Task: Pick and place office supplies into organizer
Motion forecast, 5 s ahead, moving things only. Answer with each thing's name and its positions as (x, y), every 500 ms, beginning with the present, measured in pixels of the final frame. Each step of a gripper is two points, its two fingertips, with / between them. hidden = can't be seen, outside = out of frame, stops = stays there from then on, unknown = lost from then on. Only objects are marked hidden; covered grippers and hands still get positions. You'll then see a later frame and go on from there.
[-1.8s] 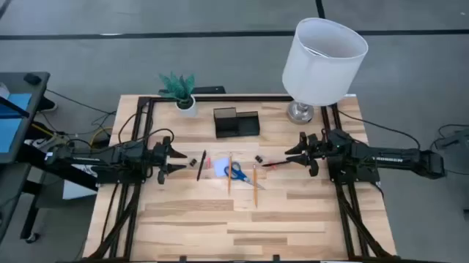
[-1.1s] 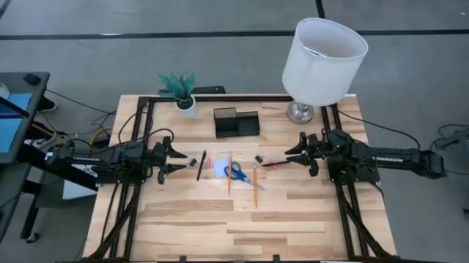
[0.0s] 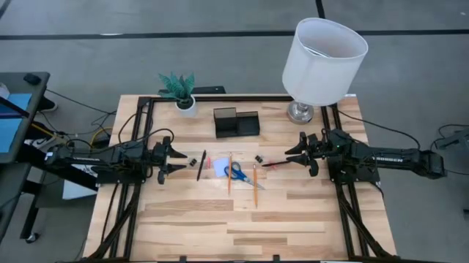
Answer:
robot's right gripper: (286, 159)/(285, 154) (286, 159)/(285, 154) (286, 157)/(285, 153) (285, 155)/(284, 150) (282, 162)/(281, 152) (274, 156)/(274, 143) (273, 162)/(272, 149) (270, 165)/(270, 153) (267, 170)/(266, 158) stops

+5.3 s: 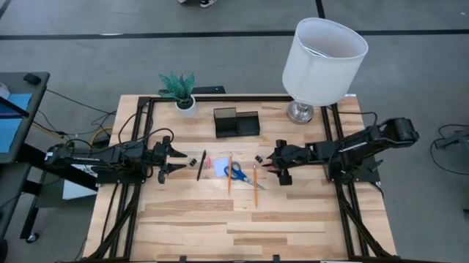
black pen: (276, 164) (276, 164) (276, 164) (276, 164) (276, 164) (276, 164) (276, 164) (272, 163) (262, 152) (247, 126) (236, 112)
robot's right gripper: (267, 172)/(266, 160) (265, 174)/(263, 162) (265, 172)/(264, 161) (266, 173)/(264, 161) (265, 172)/(264, 162) (265, 169)/(265, 165) (265, 168)/(265, 166) (264, 167)/(264, 165) (252, 153)/(252, 151) (233, 120)/(234, 117) (230, 101)/(231, 99)

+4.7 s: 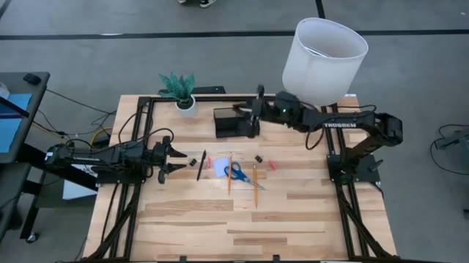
black pen: (241, 113) (232, 112) (223, 110) (218, 109) (220, 108) (221, 108) (221, 108) (221, 109) (222, 113) (223, 117) (224, 117)
robot's right gripper: (232, 108)/(232, 105) (223, 102)/(224, 100) (211, 100)/(211, 98) (209, 100)/(210, 98) (210, 99)/(211, 97) (211, 100)/(211, 98) (211, 99)/(212, 97) (212, 101)/(212, 99) (211, 101)/(212, 98) (211, 102)/(212, 99) (220, 115)/(221, 111)

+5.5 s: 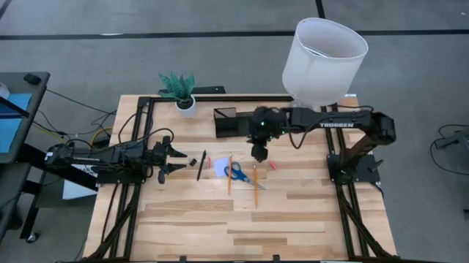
robot's left gripper: (187, 157)/(187, 166) (187, 157)/(187, 166) (187, 157)/(187, 166) (187, 157)/(187, 166) (187, 157)/(187, 165) (187, 154)/(187, 162) (186, 147)/(187, 155) (179, 131)/(183, 137) (177, 126)/(184, 133) (176, 123)/(185, 130) (191, 138)/(196, 147)
robot's right gripper: (248, 143)/(248, 139) (255, 147)/(257, 144) (260, 154)/(264, 152) (253, 169)/(257, 166) (249, 180)/(252, 177) (256, 167)/(259, 164) (262, 150)/(265, 148) (272, 134)/(275, 132) (274, 121)/(277, 119) (278, 110)/(282, 109) (283, 121)/(286, 118)

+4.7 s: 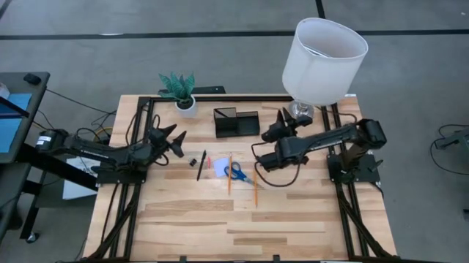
robot's left gripper: (178, 125)/(187, 131) (195, 142)/(199, 151) (196, 141)/(204, 150) (196, 143)/(205, 150) (200, 152)/(209, 160) (201, 168)/(209, 176) (194, 179)/(202, 188) (199, 187)/(207, 195) (197, 191)/(207, 199) stops
robot's right gripper: (280, 110)/(283, 108) (285, 128)/(288, 125) (285, 136)/(288, 133) (285, 136)/(288, 133) (285, 131)/(288, 128) (285, 132)/(288, 129) (285, 135)/(288, 132) (286, 139)/(288, 136) (287, 150)/(289, 146) (288, 155)/(290, 151) (288, 155)/(290, 152)

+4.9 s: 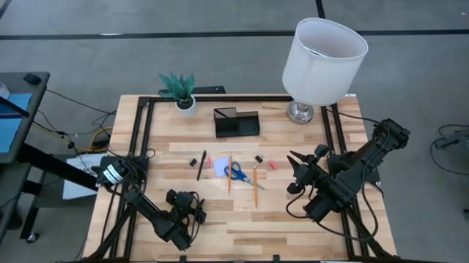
robot's left gripper: (194, 192)/(204, 198) (195, 187)/(205, 194) (192, 184)/(202, 190) (190, 182)/(200, 187) (186, 176)/(197, 181) (190, 177)/(201, 183) (192, 177)/(202, 183) (192, 175)/(203, 181) (191, 173)/(202, 179) (192, 171)/(203, 177) (192, 170)/(203, 175)

